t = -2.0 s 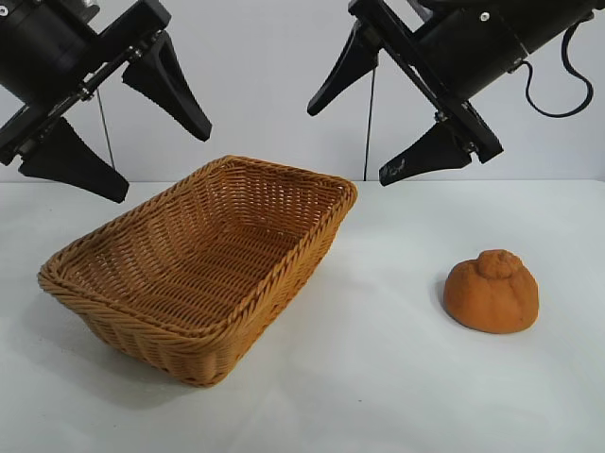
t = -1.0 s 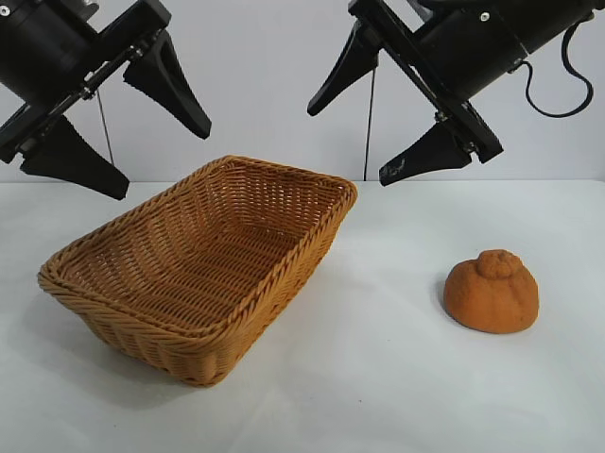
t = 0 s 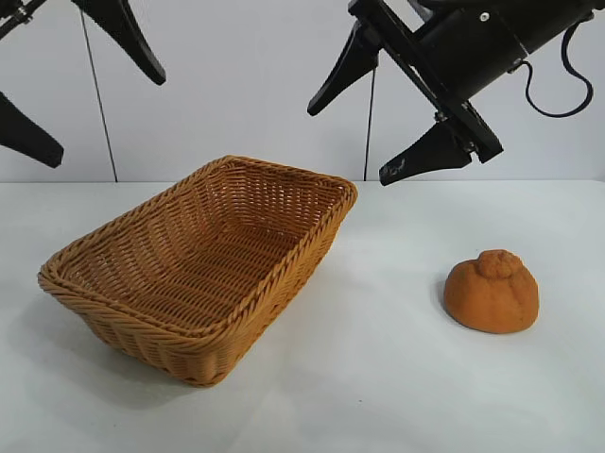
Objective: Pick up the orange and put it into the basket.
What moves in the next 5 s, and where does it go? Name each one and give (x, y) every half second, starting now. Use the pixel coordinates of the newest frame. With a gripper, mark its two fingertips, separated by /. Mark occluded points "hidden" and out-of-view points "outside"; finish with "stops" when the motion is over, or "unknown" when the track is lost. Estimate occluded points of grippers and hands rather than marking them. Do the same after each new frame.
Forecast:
woven wicker basket: (199, 268) (199, 268) (199, 268) (199, 268) (199, 268) (203, 266) (243, 243) (223, 209) (244, 241) (251, 267) (253, 277)
robot's left gripper: (79, 152)/(145, 105) (55, 206)/(130, 168) (74, 272)/(141, 232) (62, 337)/(127, 290) (93, 363)/(149, 315) (112, 354)/(122, 346) (143, 292)/(151, 286) (98, 246)/(106, 241) (116, 243)/(124, 241) (134, 272)/(141, 271) (118, 272)/(166, 260)

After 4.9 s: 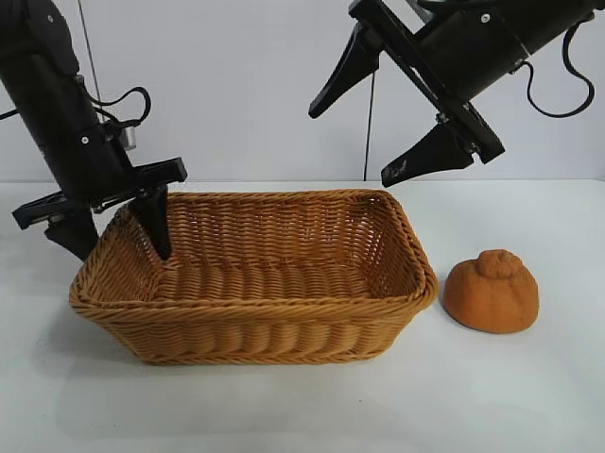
soft orange with knobby top: (491, 292) (491, 292) (491, 292) (491, 292) (491, 292) (491, 292) (491, 292) (491, 292) (491, 292) (490, 292) (453, 247)
robot's left gripper: (124, 278)/(161, 269) (81, 194)/(135, 185) outside/(28, 184) outside outside stops
robot's right gripper: (327, 139)/(371, 179) (327, 140)/(372, 180) (328, 140)/(373, 180) (329, 142)/(374, 182) (328, 143)/(373, 183) (328, 145)/(374, 185) (379, 160)/(433, 184) (484, 167)/(542, 184) (492, 196)/(550, 212) (477, 285)/(533, 300) (501, 294)/(504, 295)

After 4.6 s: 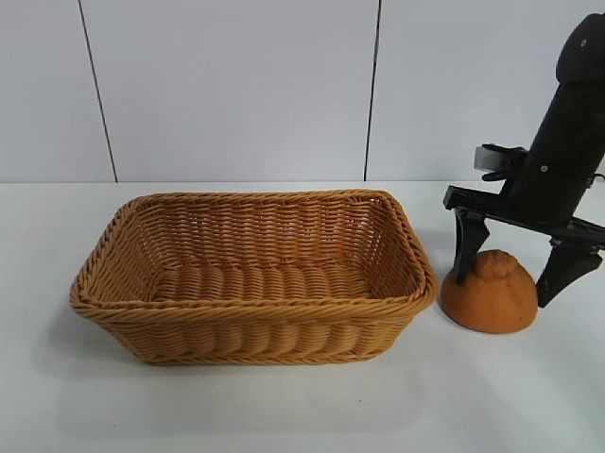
soft orange with knobby top: (489, 292) (438, 229) (388, 166) (293, 141) (245, 259) (250, 276) stops
robot's right gripper: (476, 296)/(530, 310) (503, 271)/(506, 272) (460, 137)/(463, 138) (296, 147)/(299, 148) (244, 267)/(247, 267) (221, 262)/(278, 262) (264, 143)/(322, 142) (438, 118)/(493, 121) (495, 162)/(554, 164) outside outside

